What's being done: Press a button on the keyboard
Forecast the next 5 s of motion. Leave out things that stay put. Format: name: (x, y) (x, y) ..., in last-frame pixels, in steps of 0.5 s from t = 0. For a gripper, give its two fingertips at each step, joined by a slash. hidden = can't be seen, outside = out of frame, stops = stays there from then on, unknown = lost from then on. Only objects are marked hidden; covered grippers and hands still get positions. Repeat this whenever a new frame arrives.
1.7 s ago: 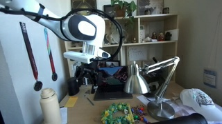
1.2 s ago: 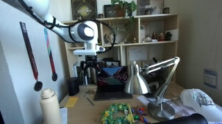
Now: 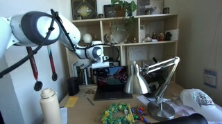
gripper: (107, 77)/(98, 79) (107, 78)/(98, 80) (104, 82)/(95, 83) (105, 82)/(96, 83) (105, 83)/(97, 84) (103, 85)/(99, 85) (102, 85)/(101, 85) (102, 85)/(101, 85) (103, 85)/(102, 85) stops

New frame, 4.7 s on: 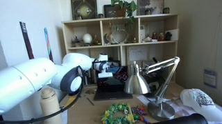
gripper: (103, 84)/(102, 84) (104, 83)/(103, 83) (105, 84)/(104, 84) (105, 87)/(104, 87) (103, 89)/(103, 89) (103, 89)/(103, 89) (103, 89)/(103, 89) (103, 87)/(103, 87) (102, 83)/(102, 83) (99, 81)/(99, 81) (96, 84)/(95, 84)

